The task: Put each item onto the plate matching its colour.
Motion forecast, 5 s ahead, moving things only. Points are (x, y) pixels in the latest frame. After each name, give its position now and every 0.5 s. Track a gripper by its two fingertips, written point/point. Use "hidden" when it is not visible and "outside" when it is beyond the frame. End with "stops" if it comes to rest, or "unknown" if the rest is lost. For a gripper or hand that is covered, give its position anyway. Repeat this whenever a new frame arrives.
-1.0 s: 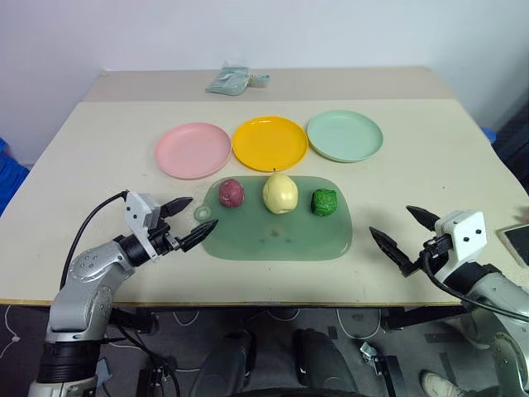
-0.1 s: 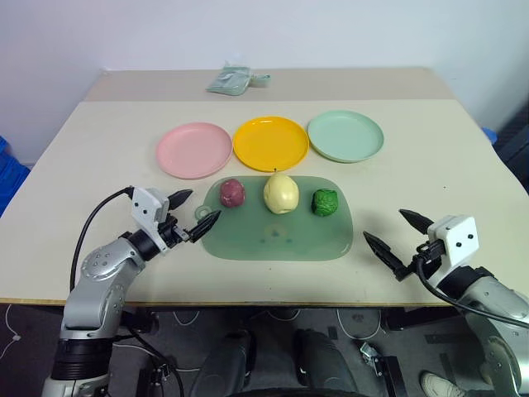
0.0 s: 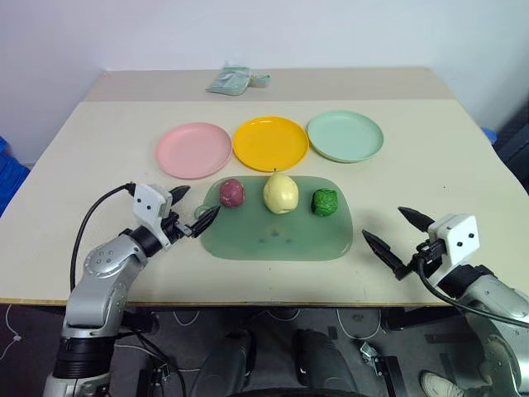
dark red round fruit: (231, 193) (231, 193) (231, 193) (233, 189) hidden hidden hidden (211, 159) stops
yellow pear: (280, 194) (280, 194) (280, 194) (280, 194) (281, 194) (284, 194) (285, 194) (285, 194) (288, 194) (280, 169) (272, 143)
left gripper: (190, 186)/(220, 206) (200, 182)/(230, 200) (210, 178)/(240, 196) (221, 179)/(242, 191) (224, 171)/(247, 181) (231, 158)/(259, 169) (248, 155)/(277, 169) (269, 170)/(297, 183) (279, 179)/(303, 191) (272, 155)/(295, 167) (266, 132)/(288, 144)
right gripper: (398, 208)/(362, 230) (364, 194)/(336, 226) (337, 182)/(315, 222) (341, 183)/(318, 222) (345, 182)/(319, 219) (347, 181)/(320, 216) (348, 179)/(320, 213) (349, 179)/(320, 213) (350, 179)/(320, 213) stops

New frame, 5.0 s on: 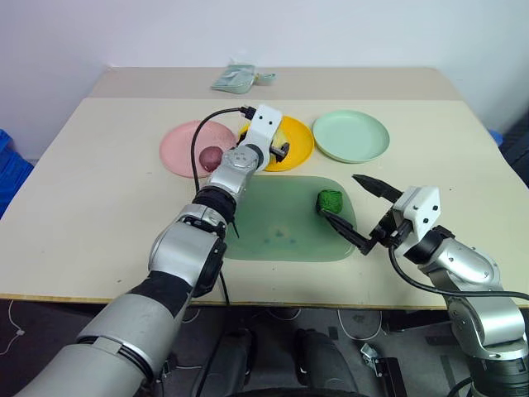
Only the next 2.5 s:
small green cabbage: (330, 203) (324, 202) (324, 202) (331, 172) (338, 135) (343, 122)
left gripper: (266, 132)/(288, 144) (284, 131)/(311, 154) (235, 168)/(250, 203) (233, 175)/(247, 214) (231, 169)/(248, 207) (228, 163)/(250, 198)
right gripper: (352, 175)/(320, 210) (359, 179)/(326, 209) (341, 189)/(313, 211) (346, 164)/(318, 179) (353, 131)/(327, 142) (359, 118)/(333, 129)

